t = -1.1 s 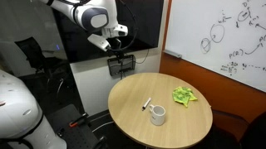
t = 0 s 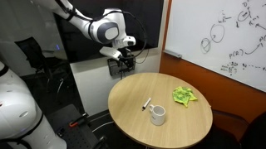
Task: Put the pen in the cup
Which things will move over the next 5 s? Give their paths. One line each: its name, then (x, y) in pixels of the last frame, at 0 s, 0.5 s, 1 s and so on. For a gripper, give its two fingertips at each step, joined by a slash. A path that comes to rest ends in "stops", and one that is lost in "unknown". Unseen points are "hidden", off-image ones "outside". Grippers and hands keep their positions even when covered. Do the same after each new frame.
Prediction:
white marker pen with black cap: (146, 104) (146, 104) (146, 104) (146, 104) (146, 104) (146, 104) (146, 104) (147, 102) (148, 98) (152, 95) (160, 96)
gripper: (130, 71)/(120, 67) (141, 81)/(131, 78) (148, 90)/(138, 87) (149, 93)/(140, 90) (149, 101)/(140, 97) (150, 100)/(144, 97) (149, 103)/(146, 101) (149, 102)/(147, 101) (152, 97)/(150, 96) (155, 93)/(154, 92) (163, 96)/(162, 95)

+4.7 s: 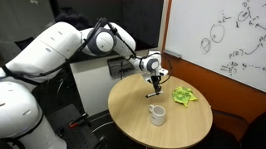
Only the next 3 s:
white marker pen with black cap: (154, 94) (165, 97) (169, 101) (171, 105) (164, 106) (160, 113) (160, 113)
gripper: (158, 94)/(157, 93) (168, 97)/(168, 96) (176, 101)/(177, 99) (172, 106)/(174, 104) (166, 106)/(167, 105) (160, 106)/(164, 103) (157, 98)/(162, 93)

